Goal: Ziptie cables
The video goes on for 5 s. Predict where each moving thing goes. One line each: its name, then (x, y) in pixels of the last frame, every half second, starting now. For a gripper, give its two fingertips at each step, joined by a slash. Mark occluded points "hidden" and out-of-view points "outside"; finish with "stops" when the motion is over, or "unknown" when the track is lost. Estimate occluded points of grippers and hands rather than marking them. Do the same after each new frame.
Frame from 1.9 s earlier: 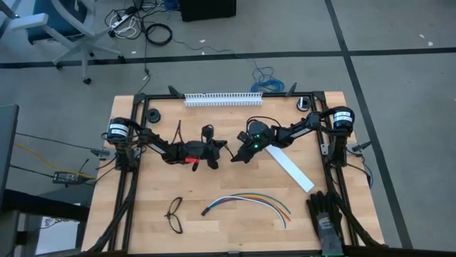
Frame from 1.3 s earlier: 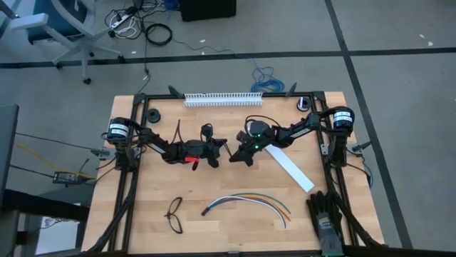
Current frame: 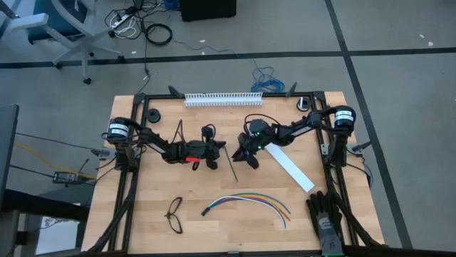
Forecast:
black zip tie: (231, 163) (228, 163) (228, 163) (228, 162) (229, 161) (230, 155) (228, 151) stops
robot's right gripper: (233, 162)/(233, 159) (237, 168)/(236, 164) (234, 171)/(233, 169) (231, 174)/(229, 171) (230, 174)/(230, 173) (231, 165)/(231, 165) (225, 155)/(225, 155) (226, 151)/(226, 151) (226, 152)/(226, 152) (225, 150)/(225, 150) (223, 146)/(223, 146)

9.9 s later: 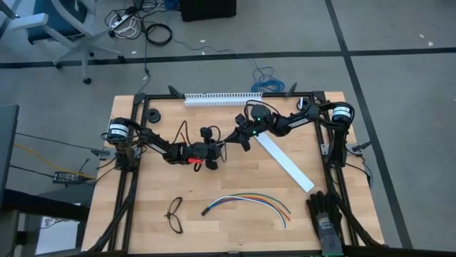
black zip tie: (224, 155) (220, 143) (217, 133) (219, 133) (220, 130) (218, 132) (216, 134) (214, 135) (213, 134) stops

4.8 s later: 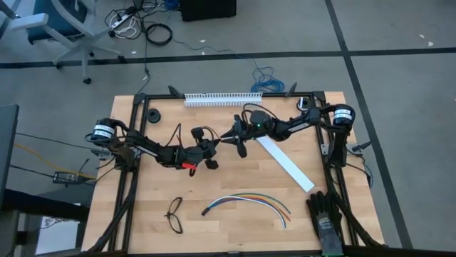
black zip tie: (212, 132) (209, 136) (206, 140) hidden (155, 178) stops
robot's left gripper: (220, 139)/(220, 140) (220, 140)/(220, 140) (219, 140)/(220, 142) (217, 139)/(219, 144) (215, 138)/(218, 142) (196, 137)/(200, 141) (185, 157)/(189, 163) (203, 173)/(204, 177) (187, 165)/(187, 169) (181, 146)/(182, 149) (183, 158)/(184, 161)
robot's right gripper: (221, 141)/(221, 137) (221, 140)/(221, 140) (221, 139)/(221, 139) (222, 137)/(222, 137) (223, 139)/(223, 139) (226, 152)/(226, 152) (222, 162)/(222, 162) (217, 163)/(217, 163) (208, 162)/(208, 162) (189, 175)/(189, 175) (196, 176)/(196, 176)

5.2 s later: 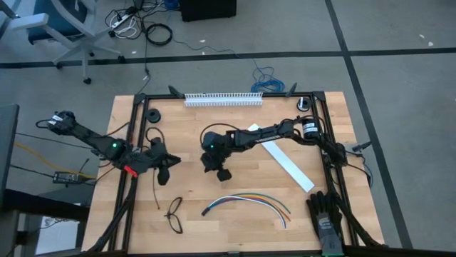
black zip tie: (155, 177) (155, 177) (155, 177) (155, 177) (155, 177) (155, 177) (155, 177) (153, 183) (156, 174) (183, 158) (218, 150)
robot's left gripper: (180, 159)/(181, 161) (169, 175)/(169, 177) (166, 181)/(166, 182) (163, 195)/(162, 197) (158, 200)/(158, 203) (159, 200)/(157, 205) (158, 202)/(156, 207) (157, 203)/(157, 203) (171, 180)/(171, 180) (202, 163)/(202, 163) (219, 165)/(219, 165)
robot's right gripper: (205, 172)/(205, 172) (217, 172)/(217, 172) (228, 161)/(228, 161) (235, 159)/(235, 159) (232, 158)/(232, 158) (231, 156)/(231, 156) (231, 156)/(231, 156) (231, 156)/(231, 156) (230, 155)/(230, 155) (237, 148)/(237, 148) (236, 151)/(236, 151)

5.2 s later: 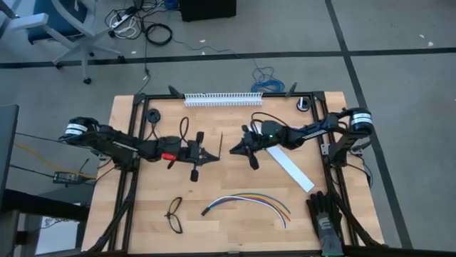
black zip tie: (220, 146) (220, 150) (219, 152) (219, 153) (217, 154) (214, 156) (221, 137) (223, 125) (219, 122) (215, 119) (209, 116)
robot's left gripper: (219, 159)/(219, 159) (218, 155)/(218, 155) (218, 155)/(218, 155) (218, 154)/(218, 154) (218, 154)/(218, 154) (220, 146)/(219, 151) (219, 146)/(218, 153) (213, 138)/(216, 144) (217, 133)/(220, 139) (220, 125)/(225, 130) (219, 122)/(223, 128)
robot's right gripper: (230, 153)/(229, 152) (218, 156)/(216, 152) (218, 158)/(217, 156) (218, 160)/(217, 157) (217, 157)/(216, 156) (216, 154)/(216, 154) (218, 140)/(218, 140) (222, 131)/(222, 131) (220, 126)/(220, 126) stops

